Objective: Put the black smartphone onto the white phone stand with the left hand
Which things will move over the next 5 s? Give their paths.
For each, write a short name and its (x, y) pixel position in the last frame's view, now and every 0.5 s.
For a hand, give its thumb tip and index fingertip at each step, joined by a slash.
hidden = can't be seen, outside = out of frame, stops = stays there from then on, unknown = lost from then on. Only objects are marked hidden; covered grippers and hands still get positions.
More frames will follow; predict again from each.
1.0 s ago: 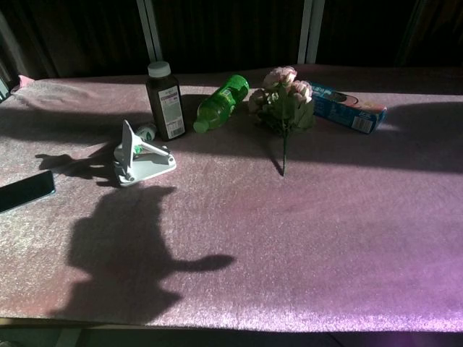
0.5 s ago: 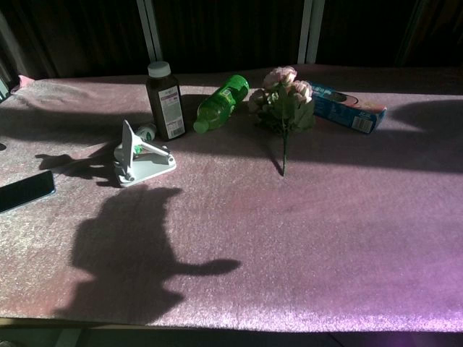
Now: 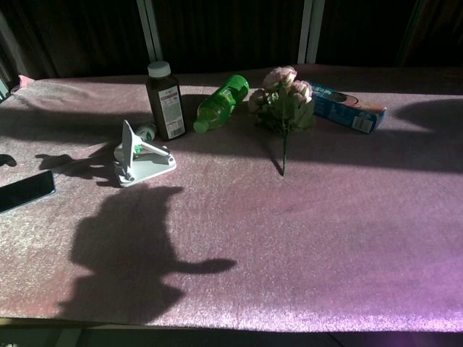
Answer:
black smartphone: (22, 192) (23, 192) (25, 192) (29, 191) (32, 190) (34, 186) (24, 149) (48, 112) (94, 101) (112, 100) (124, 119)
left robot hand: (0, 210)/(14, 164) (3, 214)/(18, 170) (6, 216)/(21, 176) (12, 214)/(26, 180) (17, 211)/(30, 178) (20, 208)/(33, 175) (12, 177)/(22, 141) (51, 131)/(53, 118) (101, 117)/(94, 107) (122, 116)/(113, 108) (134, 134)/(124, 124)

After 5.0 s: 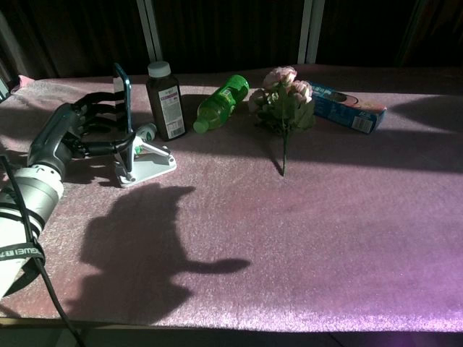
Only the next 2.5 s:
black smartphone: (124, 119) (124, 124) (126, 128) (129, 131) stops
left robot hand: (134, 134)/(124, 124) (133, 138)/(124, 129) (136, 142)/(126, 133) (138, 146)/(127, 134) (138, 145)/(119, 129) (137, 140)/(102, 116)

